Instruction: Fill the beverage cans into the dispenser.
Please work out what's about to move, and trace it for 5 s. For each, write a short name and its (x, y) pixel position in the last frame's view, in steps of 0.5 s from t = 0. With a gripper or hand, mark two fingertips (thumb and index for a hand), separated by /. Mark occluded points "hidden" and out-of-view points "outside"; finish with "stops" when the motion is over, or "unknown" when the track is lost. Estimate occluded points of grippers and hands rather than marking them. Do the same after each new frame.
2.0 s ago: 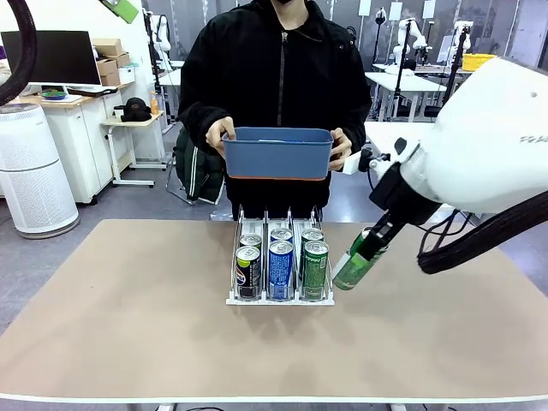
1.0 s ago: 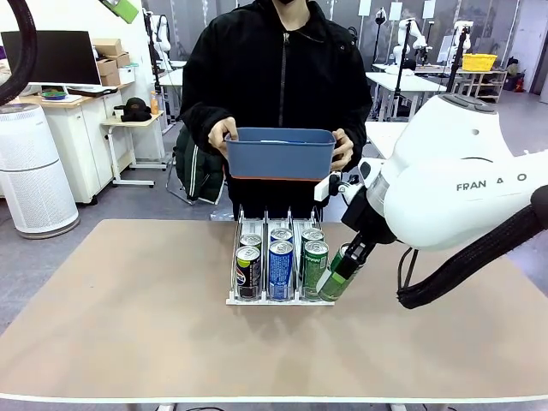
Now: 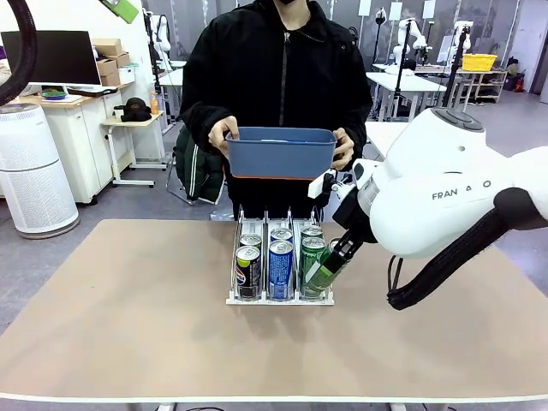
green soda can: (326, 266) (323, 264) (320, 261) (319, 265) (317, 269) stops
green soda can: (313, 265) (310, 260) (308, 255) stops
robot's right gripper: (339, 256)/(326, 271) (334, 257)/(321, 272) (330, 250)/(317, 264) (328, 256)/(315, 269) (325, 258)/(313, 271) (323, 260)/(312, 273) (325, 257)/(311, 274) (326, 242)/(307, 262) (331, 227)/(309, 246) stops

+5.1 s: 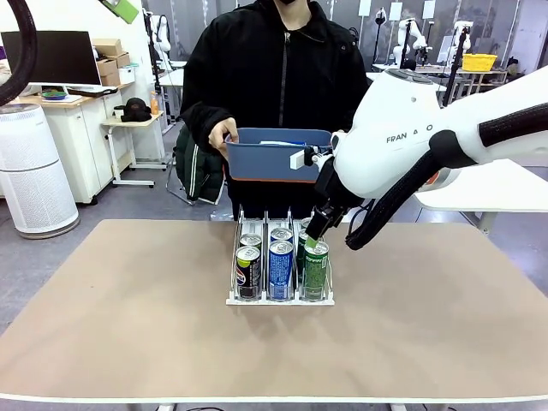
hand on the left: (235, 141)/(226, 149) (235, 141)/(225, 150) (235, 142)/(225, 150) (235, 143)/(226, 150) (234, 142)/(226, 149) (234, 141)/(225, 148) (241, 142)/(233, 147) (254, 142)/(246, 146) (267, 143)/(259, 145) (280, 140)/(271, 143) (276, 139)/(268, 145)
hand on the right: (332, 135)/(333, 154) (332, 136)/(333, 154) (332, 138)/(332, 155) (324, 135)/(333, 156) (319, 135)/(332, 157) stops
robot's right gripper: (333, 225)/(311, 243) (333, 223)/(311, 241) (355, 153)/(333, 166) (373, 87)/(351, 95) (399, 33)/(377, 33) (409, 17)/(389, 10) (412, 5)/outside stops

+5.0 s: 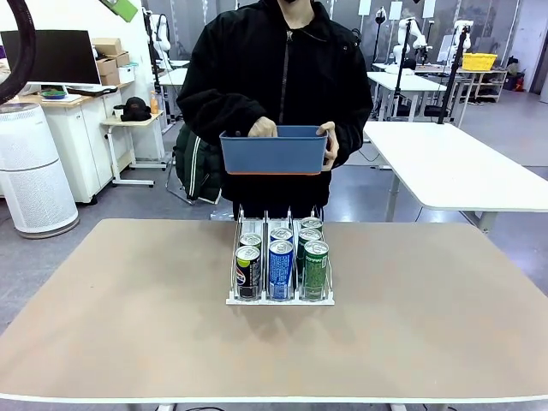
blue Pocari Sweat can: hidden (277, 111) (213, 99) (183, 95) (182, 96) (183, 97) (185, 98) (185, 98) (183, 98) stops
blue plastic bin: (274, 150) (279, 150) (286, 144) (292, 143) (293, 145) (291, 147) stops
hand on the left: (276, 139)/(268, 145) (276, 108)/(272, 124) (227, 99)/(212, 115) (203, 96)/(183, 111) (202, 97)/(181, 112) (204, 99)/(182, 113) (207, 100)/(184, 114) (206, 100)/(183, 115) (205, 99)/(182, 114) stops
hand on the right: (318, 132)/(326, 154) (321, 132)/(331, 154) (327, 125)/(342, 148) (330, 123)/(350, 146) (330, 125)/(351, 147) (330, 127)/(349, 150) (330, 130)/(347, 153) stops
robot's left gripper: (134, 22)/(124, 13) (134, 22)/(124, 13) (134, 22)/(124, 13) (134, 22)/(124, 13) (134, 22)/(124, 13) (132, 22)/(122, 14) (136, 45)/(124, 34) (145, 57)/(133, 43) (155, 67)/(143, 50) (167, 72)/(155, 54) (176, 76)/(164, 61)

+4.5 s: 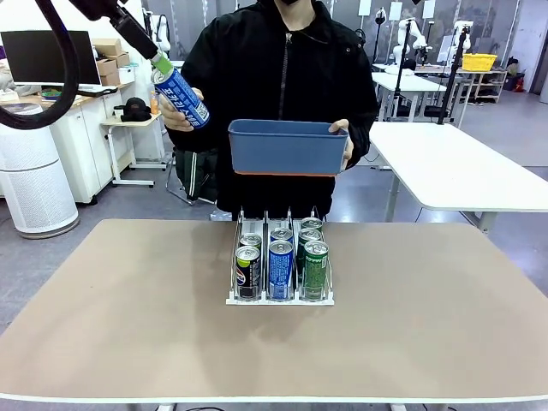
robot's left gripper: (167, 72)/(155, 54) (176, 76)/(164, 61) (177, 87)/(164, 73) (176, 94)/(163, 80) (177, 98)/(164, 85) (179, 99)/(167, 86) (179, 97)/(166, 83) (180, 97)/(169, 84) (178, 95)/(169, 86) (175, 94)/(172, 92) (175, 98)/(168, 91)

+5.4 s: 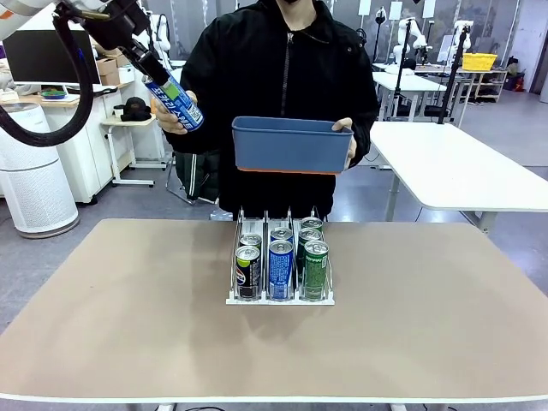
blue Pocari Sweat can: (173, 101) (173, 102) (174, 102) (174, 102) (174, 103) (175, 103) (175, 105) (176, 106) (176, 107) (187, 108) (204, 120)
blue plastic bin: (292, 145) (292, 145) (292, 145) (291, 144) (291, 144) (288, 142) (286, 137) (286, 134) stops
hand on the left: (196, 100)/(171, 115) (197, 101)/(172, 115) (197, 101)/(172, 116) (197, 101)/(172, 116) (198, 102)/(173, 116) (196, 93)/(155, 114) (189, 93)/(146, 118) (190, 97)/(173, 134) (224, 104)/(218, 142) (235, 107)/(227, 141) (236, 108)/(227, 140)
hand on the right: (333, 128)/(348, 153) (333, 128)/(348, 153) (333, 128)/(348, 153) (332, 128)/(348, 152) (332, 128)/(348, 152) (329, 125)/(345, 149) (325, 120)/(343, 144) (324, 116)/(342, 140) (324, 115)/(341, 140) stops
robot's left gripper: (175, 98)/(166, 90) (176, 98)/(167, 90) (176, 98)/(167, 90) (176, 98)/(167, 90) (176, 99)/(167, 91) (176, 100)/(168, 92) (175, 99)/(171, 96) (177, 103)/(168, 95) (177, 104)/(168, 96) (187, 102)/(175, 96) (210, 116)/(193, 110)

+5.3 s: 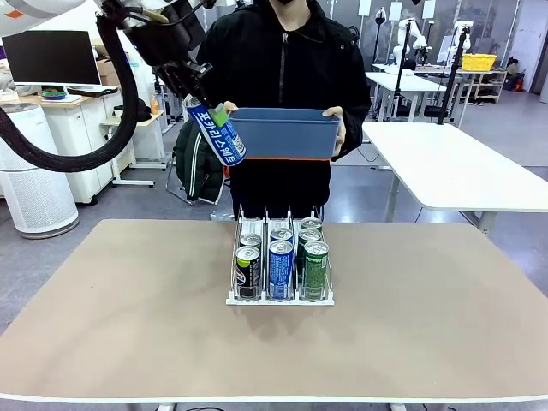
blue Pocari Sweat can: (216, 129) (211, 129) (230, 143) (252, 183) (273, 219) (275, 225) (276, 238) (278, 252) (279, 263) stops
blue Pocari Sweat can: (280, 270) (280, 270) (280, 270) (280, 270) (280, 270) (280, 270) (280, 270) (280, 267) (280, 259) (281, 251) (281, 248)
robot's left gripper: (222, 124)/(205, 117) (218, 125)/(202, 118) (240, 143)/(221, 134) (264, 184)/(246, 166) (281, 227)/(269, 207) (282, 230)/(270, 210) (281, 244)/(272, 224) (283, 259)/(274, 240) (286, 266)/(274, 247) (284, 272)/(272, 255) (289, 263)/(276, 247)

